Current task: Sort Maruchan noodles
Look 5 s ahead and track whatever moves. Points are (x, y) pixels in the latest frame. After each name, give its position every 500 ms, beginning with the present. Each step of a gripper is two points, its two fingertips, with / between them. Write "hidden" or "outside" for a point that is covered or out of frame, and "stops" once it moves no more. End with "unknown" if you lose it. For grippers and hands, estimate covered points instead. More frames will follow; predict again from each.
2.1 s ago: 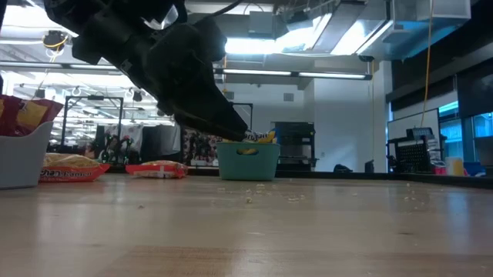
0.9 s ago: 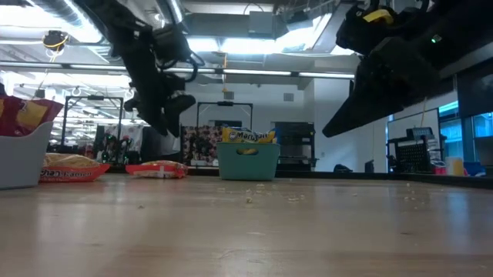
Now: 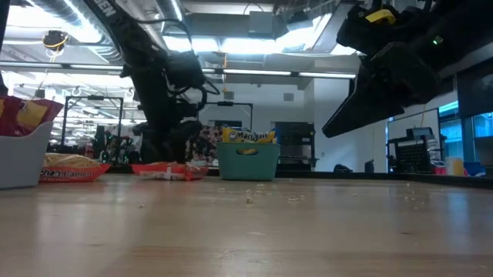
orange Maruchan ramen packet: (169, 171) (186, 175) (203, 178) (206, 180) (209, 181) (213, 183) (211, 187) (203, 192) (203, 192) (215, 189) (219, 185)
robot's left gripper: (169, 166)/(179, 168) (189, 168)/(195, 168) (202, 174)/(202, 173) (185, 148)/(175, 141) (133, 163)/(121, 167) (141, 173)/(136, 176) (167, 164)/(170, 168) (138, 149)/(129, 142) (58, 181)/(23, 161) (133, 201)/(130, 199) (177, 189)/(183, 193)
robot's right gripper: (324, 135)/(325, 133) (326, 137)/(327, 136) (330, 136)/(331, 142) (287, 100)/(293, 112) (239, 167)/(248, 172) (248, 176)/(256, 182) (251, 168)/(257, 179) (254, 129)/(261, 139) (233, 121)/(241, 130) (245, 164)/(250, 168) (257, 165)/(263, 177)

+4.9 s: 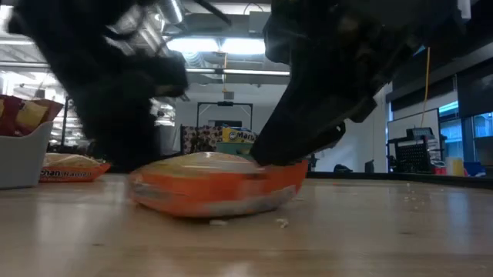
orange Maruchan ramen packet: (217, 185) (224, 185) (228, 184) (230, 181) (233, 178) (247, 165) (266, 147) (299, 120) (425, 28) hidden hidden
robot's left gripper: (164, 193)/(168, 196) (176, 166)/(180, 167) (163, 134)/(159, 129) (175, 172)/(174, 176) (175, 178)/(174, 184) (176, 178)/(174, 185) (171, 168)/(163, 171) (144, 128)/(126, 121) (156, 125)/(143, 118) (168, 121)/(159, 112) (170, 119)/(162, 110)
robot's right gripper: (255, 165)/(261, 176) (274, 124)/(279, 138) (270, 106)/(277, 133) (259, 134)/(280, 182) (217, 142)/(250, 203) (202, 152)/(231, 202) (207, 159)/(216, 176) (283, 109)/(286, 126) outside/(453, 3) outside outside

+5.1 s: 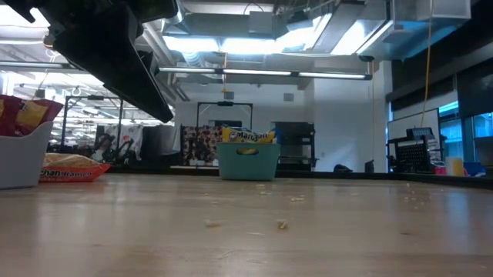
robot's left gripper: (170, 119)/(162, 110) (171, 119)/(162, 110) (172, 119)/(164, 109) (172, 118)/(164, 109) (172, 118)/(164, 109) (185, 120)/(182, 113) (185, 125)/(181, 116) (185, 124)/(181, 117) (185, 124)/(181, 117) (185, 124)/(181, 117) (177, 98)/(177, 87)

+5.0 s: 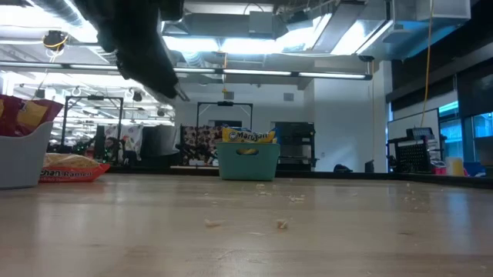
orange Maruchan ramen packet: (65, 168) (65, 168) (70, 168) (98, 170) (129, 172) (142, 172) (150, 174) (172, 178) (194, 182) (207, 183) (208, 180)
robot's left gripper: (177, 98)/(177, 87) (98, 119)/(105, 122) (61, 148)/(68, 154) (117, 160)/(122, 161) (159, 161)/(162, 157) (168, 160)/(171, 155) (159, 137)/(168, 133) (159, 162)/(169, 161) (217, 174)/(216, 169) (203, 116)/(194, 98) (163, 151)/(145, 145)
robot's right gripper: outside outside/(467, 113) outside/(465, 119) (487, 102)/(459, 117) (488, 101)/(460, 116) (485, 95)/(457, 113) (487, 94)/(458, 113) (476, 92)/(449, 109) (414, 78)/(403, 101) (309, 81)/(316, 112) (240, 145)/(264, 191)

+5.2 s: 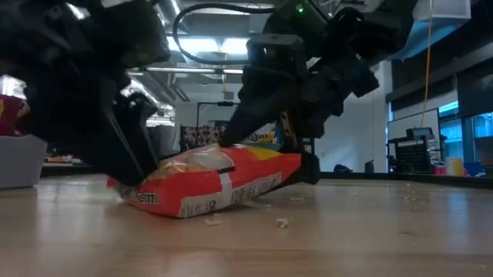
orange Maruchan ramen packet: (208, 179) (217, 177) (226, 175) (227, 173) (239, 155) hidden hidden hidden hidden hidden hidden
robot's left gripper: (156, 180)/(138, 183) (166, 208)/(151, 219) (179, 198)/(170, 208) (188, 187)/(179, 195) (166, 158)/(144, 153) (156, 133)/(129, 121) (164, 129)/(140, 115) (171, 127)/(151, 114) (180, 129)/(165, 118) (181, 129)/(166, 117) (183, 127)/(168, 114)
robot's right gripper: (227, 152)/(252, 202) (215, 149)/(242, 202) (199, 147)/(228, 202) (206, 164)/(222, 194) (217, 141)/(225, 162) (321, 77)/(318, 103) outside outside outside outside outside

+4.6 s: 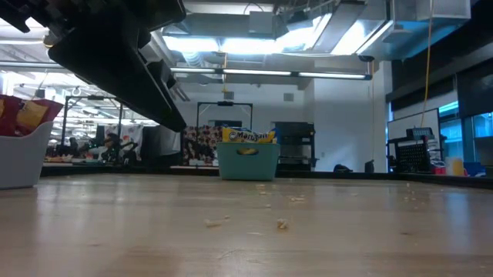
robot's left gripper: (182, 128)/(167, 116) (183, 127)/(168, 114) (184, 126)/(169, 113) (192, 116)/(178, 99) (218, 40)/(216, 22) (214, 69)/(214, 69) (213, 86)/(213, 86) (186, 63)/(186, 62) (153, 53)/(153, 53) (136, 51)/(136, 50) (137, 70)/(137, 69)
robot's right gripper: outside outside outside outside (489, 51)/(457, 72) (387, 68)/(386, 69) (375, 63)/(375, 64) (378, 65)/(378, 65) (387, 55)/(387, 55) (389, 60)/(389, 60) (384, 77)/(384, 77)

